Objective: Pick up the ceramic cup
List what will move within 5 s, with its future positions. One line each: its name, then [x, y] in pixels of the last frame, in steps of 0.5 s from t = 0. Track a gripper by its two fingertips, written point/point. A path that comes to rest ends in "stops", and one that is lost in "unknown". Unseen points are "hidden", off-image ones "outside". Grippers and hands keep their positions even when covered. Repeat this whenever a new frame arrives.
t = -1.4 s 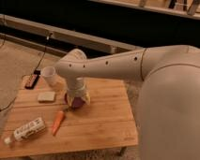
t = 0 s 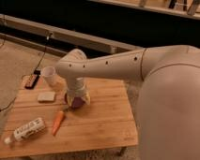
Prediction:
robot's right gripper: [70, 105]/[90, 103] [70, 105]/[90, 103] [71, 105]/[90, 103] [66, 94]/[85, 92] [56, 80]/[75, 77] [48, 68]/[67, 65] [44, 67]/[61, 62] [47, 67]/[63, 63] [49, 70]/[65, 67] [49, 76]/[64, 73] [54, 80]/[61, 78]

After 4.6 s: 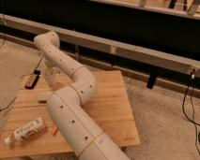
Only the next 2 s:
white ceramic cup: [50, 76] [52, 77] [49, 78] [55, 68] [58, 63]
robot's right gripper: [49, 77]/[64, 74] [55, 80]/[60, 79] [55, 74]/[56, 74] [62, 66]/[64, 65] [66, 63]/[67, 63]

